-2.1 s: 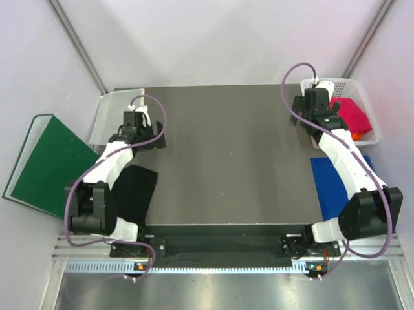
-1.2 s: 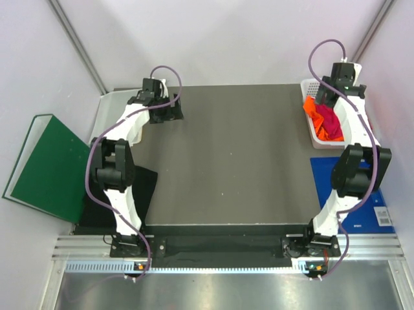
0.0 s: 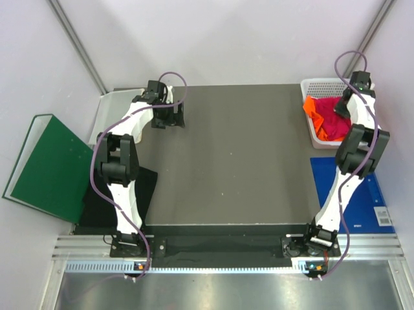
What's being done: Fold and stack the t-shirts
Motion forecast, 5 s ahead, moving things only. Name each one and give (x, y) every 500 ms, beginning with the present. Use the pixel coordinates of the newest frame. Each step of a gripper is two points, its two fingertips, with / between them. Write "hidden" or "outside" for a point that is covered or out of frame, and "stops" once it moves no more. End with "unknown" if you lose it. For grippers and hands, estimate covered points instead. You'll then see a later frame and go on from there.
red t-shirt: (338, 118) (296, 79) (249, 109) (238, 153) (238, 152) (223, 133) (185, 105) (184, 115) (204, 141) (206, 145) (206, 145)
robot's left gripper: (166, 128)/(184, 126) (165, 128)/(183, 126) (154, 122)/(174, 119) (197, 129)/(210, 128) (225, 140)/(225, 140) (210, 107)/(210, 107) (178, 39)/(178, 39) (229, 130)/(248, 132) (164, 113)/(182, 106) (164, 159)/(179, 150) (159, 154)/(173, 145)
robot's right gripper: (339, 116)/(339, 116) (331, 56)/(331, 56) (246, 116)/(256, 116) (244, 126)/(266, 126) (253, 139)/(274, 139) (261, 142)/(283, 143) (263, 140)/(284, 142) (271, 140)/(292, 143) (239, 119)/(260, 116) (240, 126)/(260, 124) (239, 131)/(259, 128)

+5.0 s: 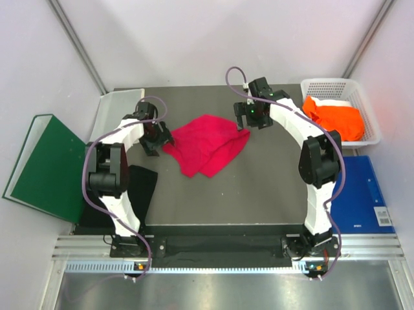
red t-shirt: (206, 145) (207, 145) (168, 127) (171, 111) (206, 95) (198, 128) (200, 130) (200, 130) (201, 133) (208, 127) (216, 118)
robot's left gripper: (159, 154)/(174, 145) (167, 145)/(167, 145) (136, 92)/(136, 92) (189, 37)/(189, 37) (211, 28)/(211, 28) (161, 101)/(161, 101) (155, 102)/(155, 102) (154, 101)/(154, 101) (142, 96)/(142, 96) (140, 69)/(140, 69) (144, 70)/(144, 70)
robot's right gripper: (239, 130)/(259, 128) (239, 131)/(259, 128) (252, 130)/(273, 130) (266, 134)/(286, 137) (272, 142)/(292, 148) (268, 143)/(288, 148) (257, 141)/(277, 145) (259, 137)/(259, 137) (267, 135)/(267, 135) (274, 107)/(274, 107) (277, 108)/(278, 108)

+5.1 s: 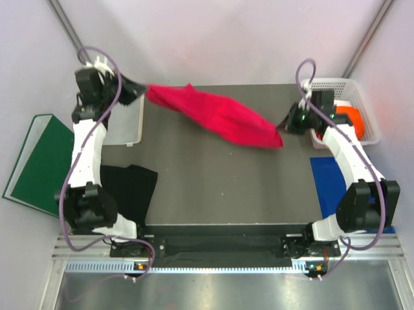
red t-shirt: (218, 116) (217, 143) (216, 148) stops
robot's left gripper: (148, 87)/(148, 87) (154, 176)/(154, 176) (136, 152)/(154, 139) (159, 124)/(175, 113) (170, 114)/(186, 105) (161, 124)/(177, 116) (153, 138)/(168, 131) (161, 137)/(161, 137) (143, 130)/(159, 123) (145, 137)/(156, 131) (157, 130)/(158, 129)
robot's right gripper: (277, 130)/(277, 130) (268, 163)/(289, 170) (259, 132)/(276, 138) (260, 123)/(274, 128) (263, 126)/(264, 127) (263, 130)/(263, 130) (263, 130)/(263, 130) (263, 131)/(264, 131) stops

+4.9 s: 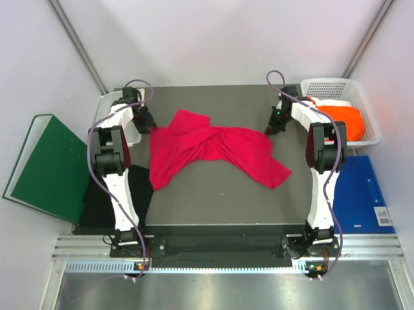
red t-shirt: (216, 148) (216, 148) (220, 142) (218, 145) (217, 146) (217, 146) (217, 146) (217, 147) (209, 148) (208, 149) (205, 143)
robot's left gripper: (151, 132)/(157, 129) (162, 128)/(162, 128) (139, 86)/(140, 86) (151, 129)/(164, 120) (155, 137)/(167, 128) (156, 131)/(168, 122) (167, 134)/(175, 129) (172, 137)/(172, 137) (158, 135)/(159, 135) (156, 134)/(160, 132) (157, 132)/(157, 132)
robot's right gripper: (265, 134)/(266, 134) (267, 130)/(267, 130) (277, 95)/(277, 95) (276, 116)/(276, 116) (275, 117)/(275, 117) (273, 120)/(273, 120) (271, 116)/(271, 116) (270, 116)/(270, 116) (269, 119)/(270, 119) stops

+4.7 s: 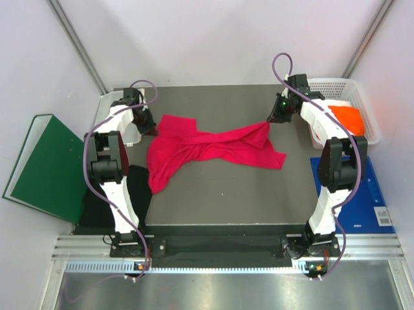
red t-shirt: (208, 149) (203, 140) (204, 118) (209, 107) (206, 129) (208, 156) (213, 156) (213, 153) (213, 155) (213, 162) (213, 166)
robot's left gripper: (158, 134)/(158, 134) (150, 121)/(150, 121) (134, 73)/(134, 73) (99, 52)/(99, 52) (85, 43)/(85, 43) (156, 81)/(156, 81) (173, 101)/(173, 101) (166, 93)/(166, 93) (164, 109)/(164, 109) (168, 132)/(168, 132) (169, 144)/(169, 144)
robot's right gripper: (269, 121)/(269, 121) (269, 120)/(269, 120) (277, 79)/(277, 79) (321, 75)/(321, 75) (359, 81)/(359, 81) (290, 116)/(290, 116) (283, 97)/(284, 97) (281, 106)/(281, 106) (283, 116)/(283, 116) (282, 127)/(282, 127) (279, 132)/(285, 134)

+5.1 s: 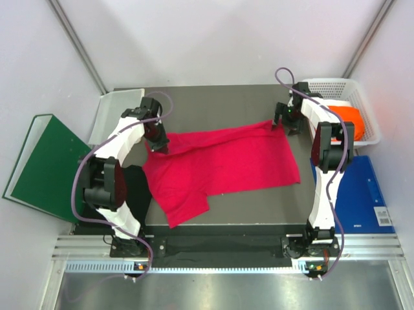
red t-shirt: (213, 167) (213, 167) (213, 167) (213, 167) (214, 167) (215, 168) (215, 168) (215, 168) (215, 163) (216, 148) (217, 145)
robot's left gripper: (169, 153)/(169, 153) (158, 158)/(179, 152) (173, 154)/(187, 151) (180, 165)/(187, 164) (180, 169)/(180, 169) (170, 184)/(189, 183) (159, 155)/(180, 151) (149, 153)/(168, 147) (161, 138)/(161, 138) (161, 119)/(161, 119) (152, 122)/(167, 112)
robot's right gripper: (273, 130)/(289, 135) (273, 127)/(291, 132) (274, 127)/(292, 133) (274, 127)/(292, 133) (273, 126)/(291, 133) (272, 125)/(290, 132) (271, 118)/(284, 125) (273, 123)/(273, 123) (274, 123)/(274, 123) (283, 111)/(283, 111) (283, 95)/(291, 101)

